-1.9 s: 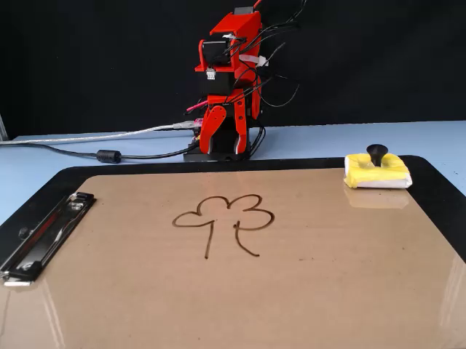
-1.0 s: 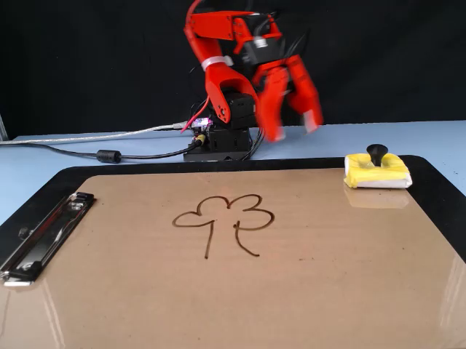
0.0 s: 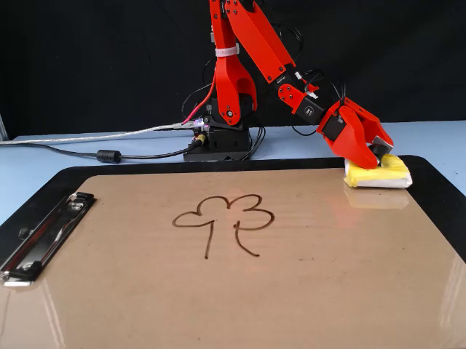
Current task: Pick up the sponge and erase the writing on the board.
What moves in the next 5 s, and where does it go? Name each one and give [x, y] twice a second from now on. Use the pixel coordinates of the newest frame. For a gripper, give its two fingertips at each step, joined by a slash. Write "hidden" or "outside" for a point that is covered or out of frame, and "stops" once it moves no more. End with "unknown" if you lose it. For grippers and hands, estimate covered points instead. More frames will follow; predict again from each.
yellow sponge with black knob: [377, 169] [321, 170] [265, 171] [208, 172] [208, 177] [207, 181] [204, 186] [202, 189] [209, 189] [216, 189] [222, 188]
red robot gripper: [376, 167]/[389, 153] [316, 168]/[331, 159] [255, 169]/[272, 166] [195, 171]/[214, 173] [194, 176]/[209, 178] [192, 181]/[204, 183] [187, 186]/[200, 188] [185, 190]/[199, 192] [194, 189]/[207, 191] [202, 189]/[215, 190] [209, 189]/[222, 189]

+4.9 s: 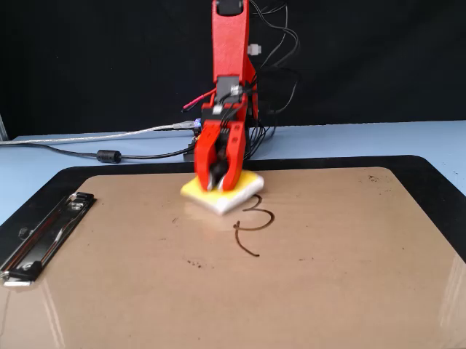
yellow sponge with black knob: [222, 189] [223, 186] [224, 182] [223, 183] [220, 191] [216, 198] [222, 193] [231, 189] [246, 196] [267, 207] [257, 185]
red robot gripper: [209, 189]/[222, 190] [210, 187]/[223, 187] [211, 184]/[223, 185] [210, 185]/[222, 186] [206, 192]/[218, 193] [202, 199]/[215, 200] [212, 193]/[226, 195] [222, 189]/[235, 190] [238, 197]/[252, 196] [261, 207]/[277, 205] [253, 187]/[266, 185]

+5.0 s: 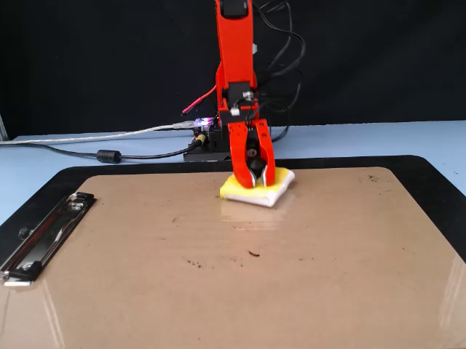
yellow sponge with black knob: [257, 185] [257, 184] [268, 228] [250, 233] [209, 231] [233, 214] [308, 173] [360, 166] [371, 170] stops
red robot gripper: [253, 187]/[266, 185] [253, 186]/[265, 184] [263, 230]/[279, 228] [240, 236]/[256, 235] [194, 233]/[207, 233] [223, 216]/[236, 215] [311, 176]/[323, 170] [363, 154]/[379, 140] [339, 136]/[370, 119] [204, 161]/[237, 161] [206, 155]/[237, 156]

